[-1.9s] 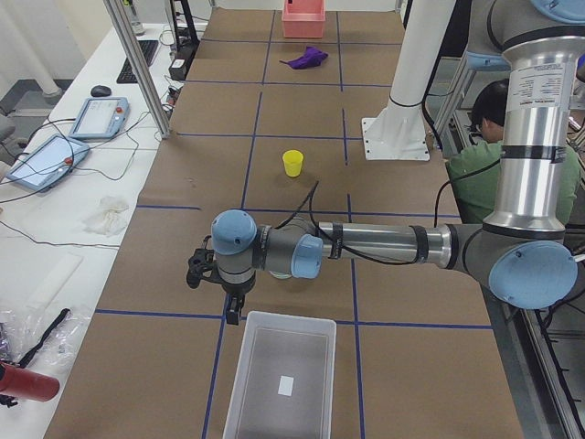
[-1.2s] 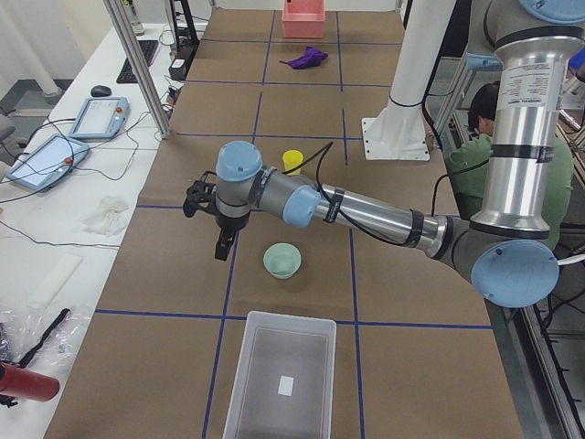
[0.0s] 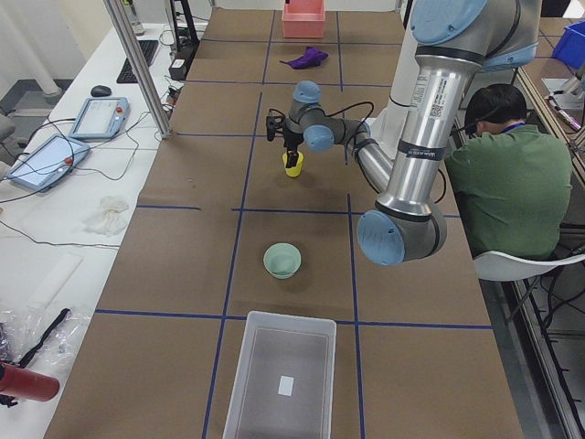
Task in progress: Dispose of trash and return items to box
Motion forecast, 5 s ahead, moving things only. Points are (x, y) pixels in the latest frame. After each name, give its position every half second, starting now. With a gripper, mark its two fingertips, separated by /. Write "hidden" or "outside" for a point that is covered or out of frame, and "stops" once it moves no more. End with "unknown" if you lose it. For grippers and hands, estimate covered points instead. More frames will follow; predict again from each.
yellow cup: (292, 163) (292, 162) (289, 157) (286, 153) (282, 148) (268, 145) (254, 142) (242, 140) (243, 144) (245, 162) (247, 220)
robot's left gripper: (287, 168)/(285, 149) (292, 177)/(290, 160) (295, 178)/(293, 165) (295, 168)/(295, 168) (282, 153)/(282, 152) (263, 145)/(263, 144) (246, 146)/(246, 145) (241, 147)/(242, 147) (242, 148)/(242, 148) (240, 161)/(240, 161) (212, 209)/(212, 209)
robot's right gripper: (288, 5)/outside (287, 5)/outside (286, 6)/(288, 1) (286, 10)/(288, 4) (287, 29)/(290, 22) (298, 48)/(300, 41) (306, 57)/(308, 49) (312, 64)/(312, 55) (316, 65)/(316, 57) (317, 62)/(317, 61) (314, 54)/(314, 53)

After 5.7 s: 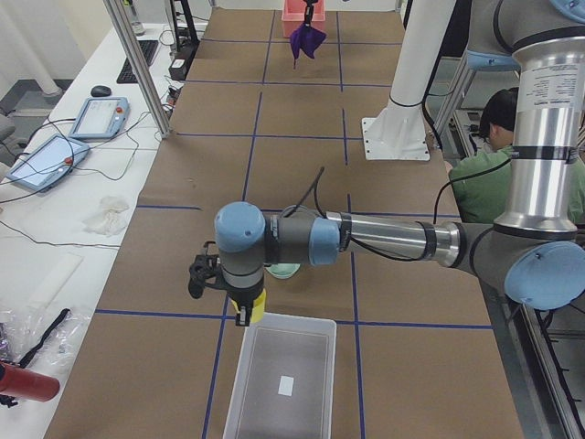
yellow cup: (250, 305) hidden hidden hidden hidden hidden hidden (292, 340) stops
purple cloth: (306, 41) (302, 29) (301, 21) (301, 14) (302, 8) (302, 6) (302, 5) (301, 4) (299, 2) hidden hidden
robot's left gripper: (250, 319)/(251, 318) (282, 358)/(282, 357) (290, 365)/(289, 364) (291, 350)/(291, 349) (292, 347)/(292, 346) (293, 356)/(292, 342) (285, 347)/(284, 321) (278, 338)/(279, 302) (253, 292)/(259, 257) (250, 261)/(257, 232) (263, 276)/(267, 249)
robot's right gripper: (307, 33)/(307, 32) (303, 20)/(303, 20) (303, 10)/(303, 9) outside outside outside outside outside outside outside outside

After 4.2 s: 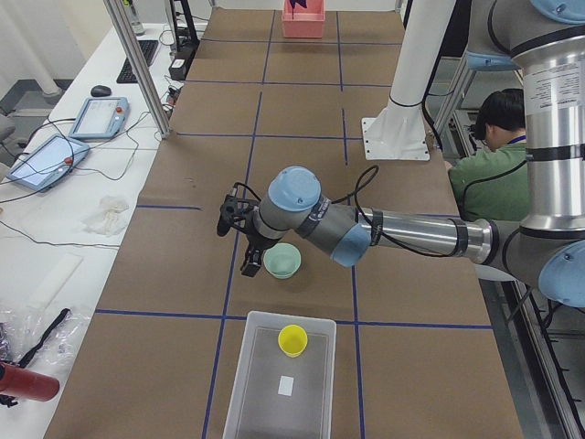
pale green bowl: (282, 261) (282, 261) (282, 261) (282, 261) (282, 261) (285, 256) (291, 245) (297, 233) (291, 260) (278, 309) (265, 358)
purple cloth: (298, 1) hidden hidden hidden hidden (305, 16) stops
robot's left gripper: (244, 271)/(252, 238) (256, 269)/(262, 241) (268, 280)/(271, 253) (274, 283)/(277, 257) (277, 285)/(281, 261) (282, 285)/(284, 268) (294, 267)/(295, 266) (302, 249)/(302, 249) (291, 260)/(291, 259) (260, 311)/(260, 310) (259, 387)/(259, 386)

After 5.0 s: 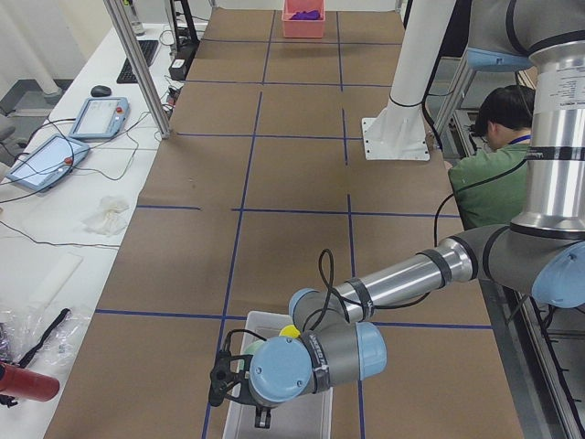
pale green bowl: (264, 362) (276, 384) (287, 404) hidden hidden hidden (294, 415) stops
robot's left gripper: (261, 392)/(262, 391) (284, 429)/(284, 428) outside outside outside outside/(280, 418) (234, 418)/(244, 371) (212, 352)/(231, 316) (226, 315)/(240, 282) (248, 315)/(257, 283) (255, 322)/(263, 289)
robot's right gripper: outside outside (293, 5)/outside (292, 8)/(291, 1) (297, 9)/(295, 2) stops

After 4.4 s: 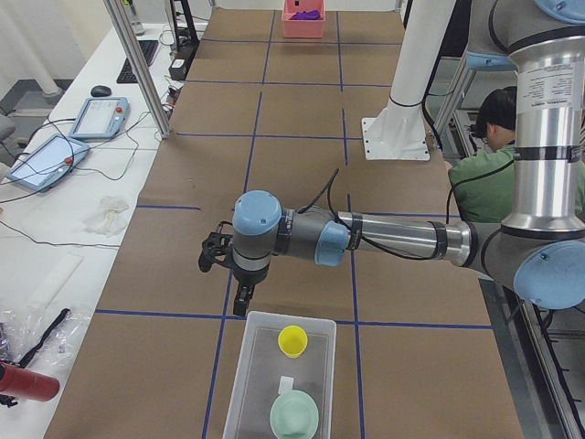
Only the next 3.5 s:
robot's left gripper: (242, 312)/(252, 280) (254, 321)/(262, 289) stops

